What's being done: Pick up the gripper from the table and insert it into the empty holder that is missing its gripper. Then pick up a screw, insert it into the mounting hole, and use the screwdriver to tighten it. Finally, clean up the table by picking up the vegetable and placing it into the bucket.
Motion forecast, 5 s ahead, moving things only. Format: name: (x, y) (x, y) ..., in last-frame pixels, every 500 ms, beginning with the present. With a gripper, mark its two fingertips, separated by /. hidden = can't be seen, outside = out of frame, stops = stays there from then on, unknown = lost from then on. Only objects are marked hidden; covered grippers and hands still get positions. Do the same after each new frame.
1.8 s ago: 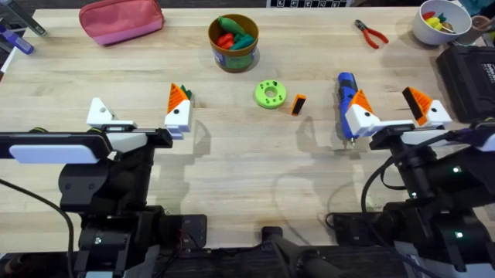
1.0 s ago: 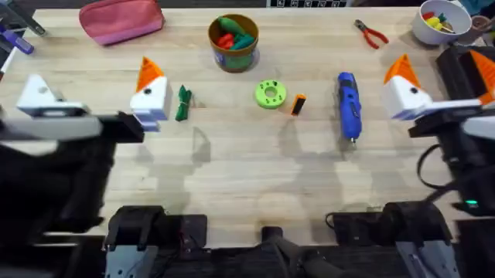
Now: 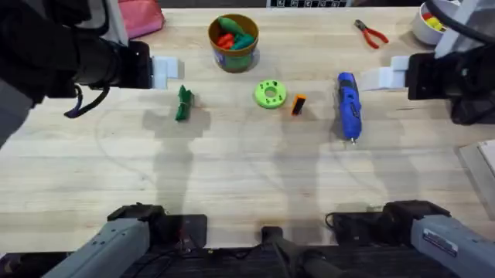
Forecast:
left gripper: (108, 68)/(176, 68) (127, 83)/(187, 86) (136, 90)/(192, 95) (131, 83)/(185, 89) (127, 75)/(179, 83) (120, 66)/(176, 74) (109, 57)/(178, 63) (81, 56)/(172, 59) (62, 43)/(166, 46) (77, 36)/(178, 46) (106, 53)/(199, 70)

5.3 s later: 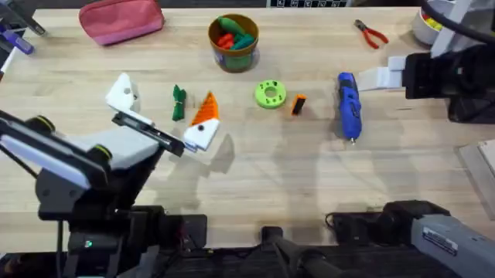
left gripper: (125, 73)/(210, 91) (172, 83)/(245, 133) (188, 97)/(249, 153) (204, 112)/(254, 173) (211, 119)/(255, 181) (206, 114)/(254, 171) (203, 111)/(253, 164) stops
right gripper: (365, 80)/(416, 78) (365, 80)/(416, 78) (365, 80)/(416, 78) (365, 80)/(416, 78) (365, 80)/(416, 78) (365, 80)/(416, 78) (365, 80)/(416, 78) (365, 80)/(416, 78) (365, 80)/(416, 78) (361, 80)/(412, 79) (332, 82)/(381, 85)

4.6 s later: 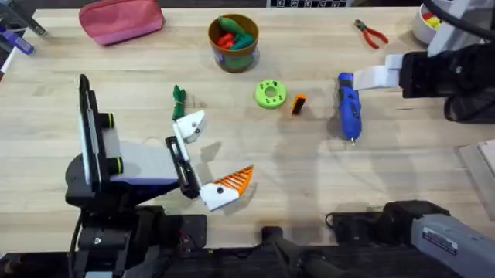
orange gripper finger with black pad: (299, 104) (299, 104) (299, 104) (299, 104) (299, 104) (299, 105) (299, 107) (299, 105) (302, 100) (301, 58) (275, 55)
right gripper: (360, 80)/(411, 79) (326, 82)/(374, 87) (292, 84)/(337, 95) (286, 91)/(326, 102) (284, 97)/(316, 107) (290, 100)/(309, 107) (295, 103)/(303, 106) (297, 103)/(303, 106) (299, 98)/(306, 101) (298, 60)/(307, 65) (275, 59)/(282, 66)

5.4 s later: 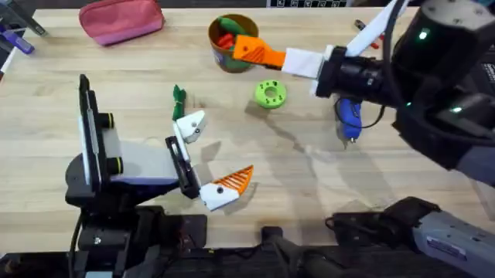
orange gripper finger with black pad: (254, 50) (239, 92) (233, 114) (234, 123) (234, 129) (231, 128) (224, 129) (221, 131) (218, 131) (216, 129) (215, 127)
right gripper: (259, 53)/(262, 60) (245, 92)/(248, 99) (241, 112)/(245, 119) (244, 120)/(247, 128) (246, 125)/(250, 135) (243, 124)/(247, 134) (235, 124)/(240, 135) (232, 126)/(237, 137) (230, 126)/(235, 136) (228, 124)/(232, 135) (226, 122)/(231, 133)

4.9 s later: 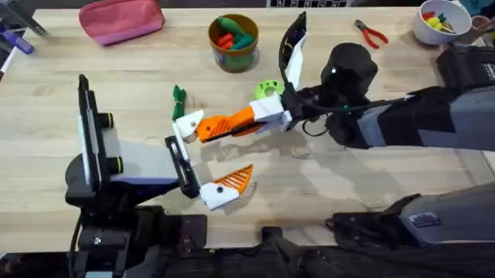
orange gripper finger with black pad: (216, 127) (214, 125) (218, 122) (216, 123) (208, 125) stops
left gripper: (203, 111)/(253, 164) (203, 111)/(253, 164) (203, 110)/(253, 164) (203, 110)/(253, 164) (203, 110)/(253, 164) (202, 110)/(253, 163) (202, 110)/(252, 162) (201, 110)/(252, 162) (200, 109)/(251, 160) (200, 109)/(251, 160) (230, 120)/(252, 162)
right gripper: (227, 123)/(231, 134) (224, 121)/(229, 132) (228, 117)/(233, 128) (227, 118)/(232, 129) (220, 119)/(226, 130) (217, 119)/(222, 130) (214, 119)/(220, 130) (212, 118)/(217, 130) (210, 117)/(215, 129) (210, 117)/(215, 129) (203, 114)/(215, 130)

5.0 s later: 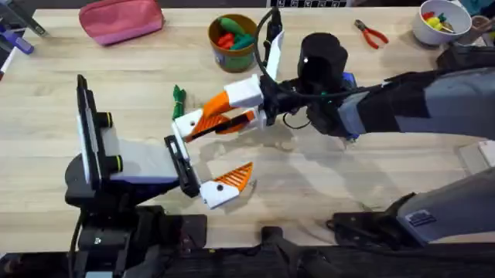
right gripper: (203, 114)/(215, 130) (206, 106)/(219, 126) (231, 90)/(246, 110) (262, 79)/(286, 92) (270, 77)/(304, 75) (273, 82)/(309, 69) (267, 90)/(298, 78) (265, 90)/(292, 79) (266, 89)/(288, 80) (267, 89)/(286, 82) (270, 88)/(282, 84)

